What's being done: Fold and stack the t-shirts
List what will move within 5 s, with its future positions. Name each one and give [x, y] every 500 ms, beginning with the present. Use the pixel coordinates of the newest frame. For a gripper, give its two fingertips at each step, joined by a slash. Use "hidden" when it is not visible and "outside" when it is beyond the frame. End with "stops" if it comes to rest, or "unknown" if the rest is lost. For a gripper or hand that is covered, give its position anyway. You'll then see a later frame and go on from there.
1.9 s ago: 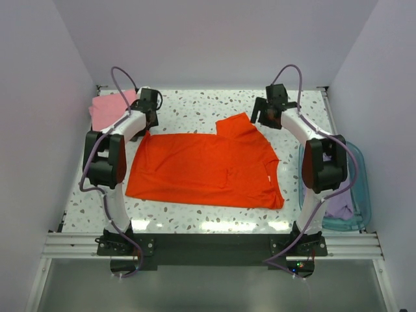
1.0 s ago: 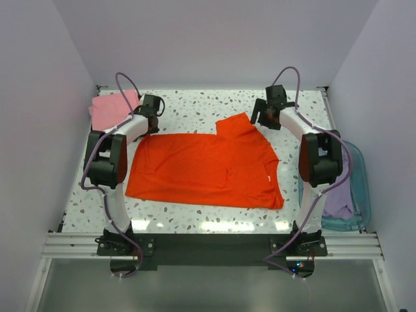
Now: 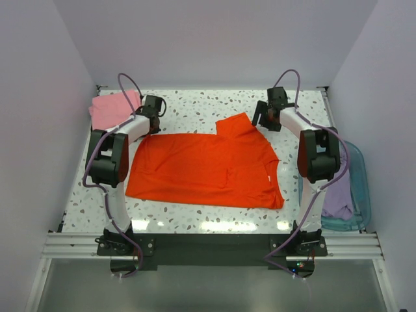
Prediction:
robot's left gripper: [147, 131]/[150, 131] [150, 129]/[151, 129] [149, 128]/[149, 128] [149, 128]/[149, 128] [150, 129]/[150, 129] [146, 128]/[151, 128] [145, 128]/[149, 128] [146, 131]/[149, 130] [148, 131]/[148, 131] [147, 130]/[147, 130] [138, 128]/[138, 128]
robot's right gripper: [254, 125]/[269, 129] [253, 126]/[266, 130] [253, 125]/[262, 127] [253, 126]/[256, 127] [254, 126]/[254, 126] [254, 126]/[254, 126] [254, 126]/[254, 126] [254, 126]/[254, 126] [254, 128]/[254, 128] [257, 123]/[257, 123] [262, 126]/[262, 126]

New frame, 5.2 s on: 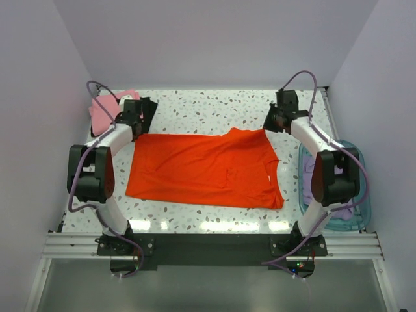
orange t-shirt: [207, 169] [206, 172] [206, 174] [206, 177] [207, 179] [207, 181] [207, 181] [207, 177] [207, 166] stops
robot's left gripper: [135, 132]/[135, 132] [132, 138]/[132, 138] [132, 144]/[132, 144] [122, 140]/[122, 140] [119, 154]/[119, 154] [117, 174]/[123, 168] [135, 156]/[139, 154] [142, 158]/[145, 156] [142, 147]/[145, 145] [138, 145]/[147, 140] [141, 147]/[150, 142]
robot's right gripper: [265, 127]/[265, 127] [269, 138]/[269, 138] [270, 146]/[270, 146] [271, 147]/[271, 147] [273, 156]/[273, 156] [268, 165]/[279, 171] [263, 153]/[273, 156] [265, 158]/[269, 159] [265, 142]/[268, 143] [258, 129]/[270, 133] [232, 137]/[243, 138]

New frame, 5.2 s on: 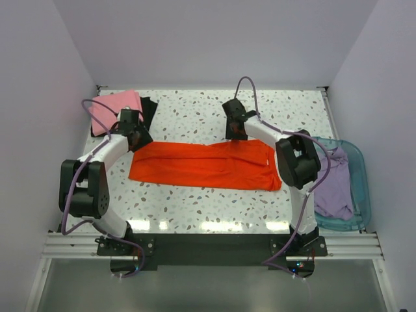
robot's left gripper: [141, 146]/[150, 141] [142, 147]/[150, 142] [142, 148]/[151, 143] [143, 149]/[151, 144] [143, 151]/[151, 147] [142, 155]/[149, 151] [139, 156]/[146, 152] [154, 147]/[164, 143] [211, 155]/[222, 158] [233, 158]/[244, 164] [236, 160]/[244, 164]
robot's right gripper: [232, 138]/[240, 138] [236, 138]/[236, 138] [231, 138]/[239, 139] [235, 141]/[235, 141] [240, 142]/[240, 142] [239, 156]/[239, 156] [237, 161]/[240, 162] [247, 149]/[256, 151] [263, 149]/[273, 151] [263, 150]/[271, 152] [263, 150]/[269, 152]

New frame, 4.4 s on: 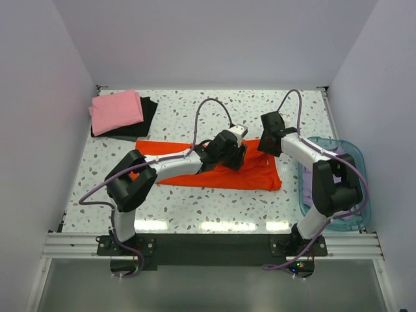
robot's left gripper: [232, 157]/[243, 163] [236, 160]/[244, 164] [236, 162]/[243, 166] [238, 166]/[240, 167] [238, 163]/[238, 163] [234, 157]/[234, 157] [230, 163]/[230, 163] [227, 168]/[227, 168] [225, 170]/[226, 170] [199, 147]/[204, 148] [179, 167]/[182, 168]
robot's right gripper: [263, 150]/[271, 153] [263, 150]/[269, 152] [262, 152]/[268, 154] [265, 153]/[265, 153] [265, 157]/[265, 157] [264, 161]/[264, 161] [259, 171]/[259, 171] [258, 178]/[258, 178] [256, 184]/[258, 184] [253, 162]/[264, 166] [249, 162]/[259, 165]

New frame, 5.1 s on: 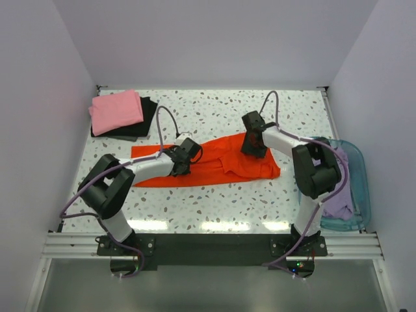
orange t-shirt: [205, 163] [214, 171] [218, 169] [218, 168] [226, 165] [228, 164] stops
robot's left gripper: [179, 170]/[181, 170] [215, 187]/[221, 187] [210, 165]/[218, 166] [192, 188]/[194, 188] [205, 188]/[210, 188] [200, 172]/[208, 172] [201, 124]/[210, 125] [200, 128]/[208, 129] [200, 125]/[207, 127] [193, 121]/[201, 123] [193, 120]/[203, 123]
robot's right gripper: [246, 154]/[257, 157] [222, 119]/[238, 120] [227, 116]/[245, 117] [230, 127]/[243, 128] [220, 117]/[238, 117] [225, 110]/[245, 110] [239, 157]/[257, 158] [223, 189]/[240, 187] [222, 206]/[239, 203] stops

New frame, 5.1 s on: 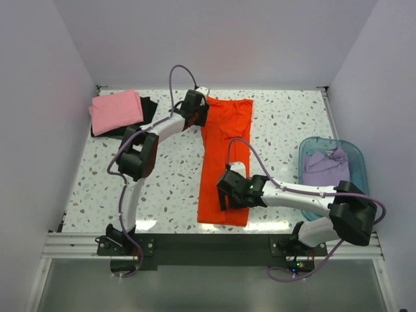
orange t-shirt: [226, 162] [226, 162] [226, 162] [225, 162] [225, 164] [225, 165] [225, 165] [225, 165] [225, 165] [225, 167] [224, 170]
robot's left gripper: [193, 117]/[203, 120] [197, 112]/[204, 114] [198, 120]/[204, 122] [198, 121]/[203, 123] [197, 121]/[202, 122] [194, 119]/[203, 121] [187, 117]/[195, 117] [182, 186]/[192, 186] [191, 214]/[200, 215] [197, 220]/[204, 222] [198, 228]/[198, 228]
robot's right gripper: [223, 206]/[242, 202] [195, 207]/[208, 201] [197, 214]/[203, 211] [204, 213]/[204, 213] [211, 214]/[211, 214] [202, 220]/[213, 216] [227, 201]/[241, 201] [247, 216]/[256, 217] [240, 222]/[249, 223] [245, 225]/[245, 225] [248, 227]/[248, 227]

